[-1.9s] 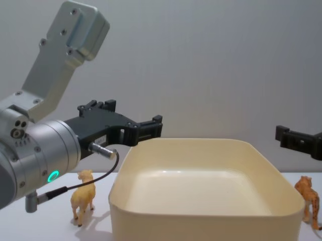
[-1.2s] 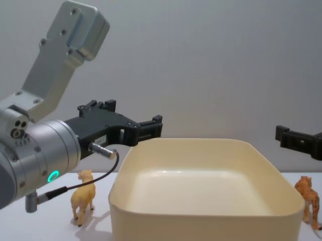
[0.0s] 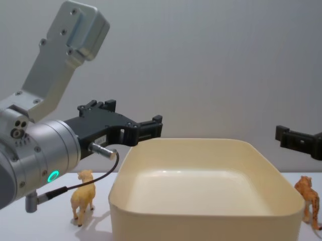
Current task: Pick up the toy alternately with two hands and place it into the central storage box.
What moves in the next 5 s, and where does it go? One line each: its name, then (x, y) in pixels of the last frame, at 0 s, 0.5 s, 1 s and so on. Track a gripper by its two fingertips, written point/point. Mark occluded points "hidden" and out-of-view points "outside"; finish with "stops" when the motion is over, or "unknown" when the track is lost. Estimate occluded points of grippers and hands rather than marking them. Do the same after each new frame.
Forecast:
dark gray toy elephant: hidden hidden hidden hidden hidden hidden hidden hidden hidden (321, 137) (273, 147)
right gripper: (279, 134)/(321, 129) (279, 134)/(321, 129) (296, 140)/(321, 135) outside outside outside outside outside outside outside (262, 143)/(280, 137)

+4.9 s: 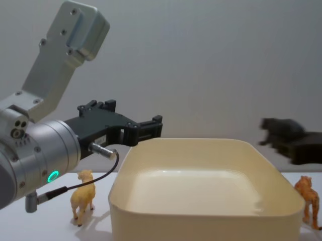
dark gray toy elephant: (283, 135) (232, 199) (215, 205) stops
orange toy tiger: (308, 199) (308, 199) (308, 199) (308, 199) (308, 199) (308, 199) (309, 196) (312, 191) (314, 186) (319, 156) (303, 135)
right gripper: (275, 143)/(290, 138) (211, 143)/(239, 136) (236, 139)/(276, 131) (299, 151)/(321, 144) (300, 170)/(321, 163) (300, 188)/(321, 181) (302, 194)/(321, 187) (306, 191)/(321, 185) (310, 188)/(321, 183) (317, 159)/(321, 156) (298, 137)/(307, 133)

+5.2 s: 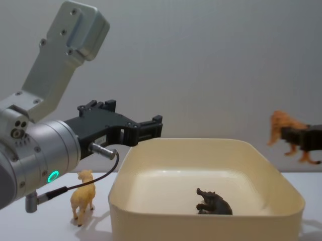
orange toy tiger: (291, 134) (276, 158) (262, 183) (247, 207) stops
yellow toy sheep: (84, 196) (84, 196) (84, 196) (84, 196) (84, 196) (84, 196) (84, 196) (84, 196) (84, 196) (84, 185) (86, 167)
left gripper: (111, 107)/(158, 125) (111, 107)/(157, 125) (110, 107)/(157, 125) (109, 107)/(156, 126) (78, 119)/(129, 134) (48, 144)/(101, 155) (48, 165)/(98, 174) (56, 174)/(103, 183) (65, 184)/(108, 191) (72, 179)/(108, 185) (78, 165)/(103, 169)
right gripper: (283, 134)/(297, 130) (267, 136)/(290, 131) (250, 138)/(283, 132) (234, 140)/(276, 133) (241, 137)/(283, 130) (243, 137)/(285, 130) stops

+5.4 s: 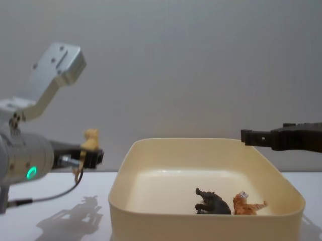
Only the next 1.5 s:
yellow toy sheep: (87, 152) (116, 121) (154, 133) (167, 190)
left gripper: (83, 153)/(100, 157) (113, 122)/(128, 125) (150, 121)/(168, 125) (159, 123)/(192, 132)

